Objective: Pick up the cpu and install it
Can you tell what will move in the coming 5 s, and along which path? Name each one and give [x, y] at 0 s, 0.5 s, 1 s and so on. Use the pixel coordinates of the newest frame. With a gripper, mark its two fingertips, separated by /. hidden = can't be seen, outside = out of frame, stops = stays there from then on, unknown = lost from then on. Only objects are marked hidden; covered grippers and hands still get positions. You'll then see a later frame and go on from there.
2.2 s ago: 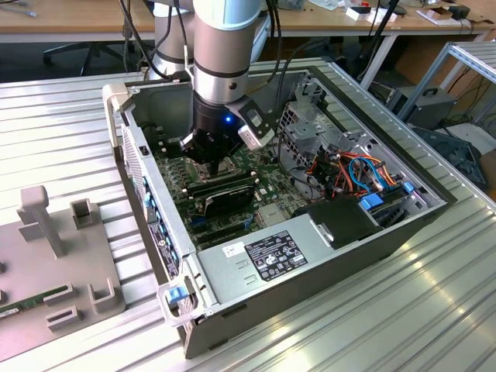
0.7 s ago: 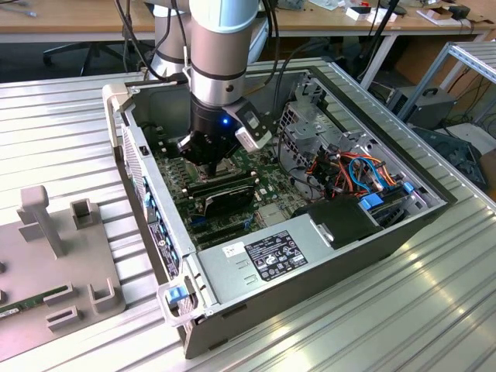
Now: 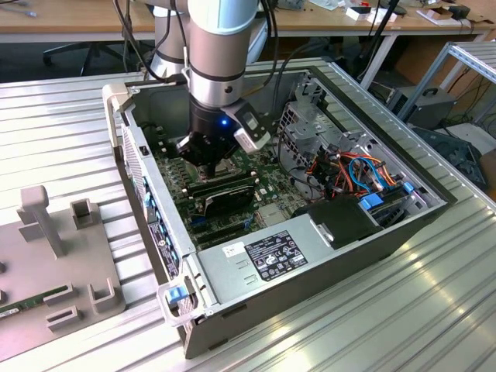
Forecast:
gripper: [210, 173]/[210, 173] [209, 174]/[209, 174] [208, 174]/[207, 174] [207, 176]/[207, 176] [207, 176]/[206, 176] [206, 177]/[206, 177] [206, 178]/[205, 178] stops

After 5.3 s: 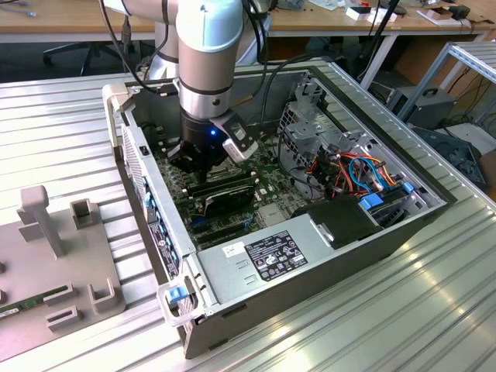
gripper: [202, 180]/[202, 180] [202, 180]/[202, 180] [202, 181]/[202, 181] [202, 181]/[202, 181] [203, 178]/[203, 178] [203, 174]/[203, 174] [204, 173]/[204, 173] [211, 171]/[210, 171] [218, 169]/[218, 169] stops

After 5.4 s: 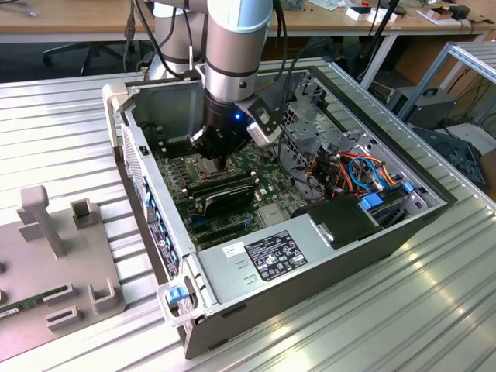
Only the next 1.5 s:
gripper: [221, 167]/[221, 167] [218, 162]/[218, 162] [215, 156]/[214, 157] [216, 156]/[216, 156]

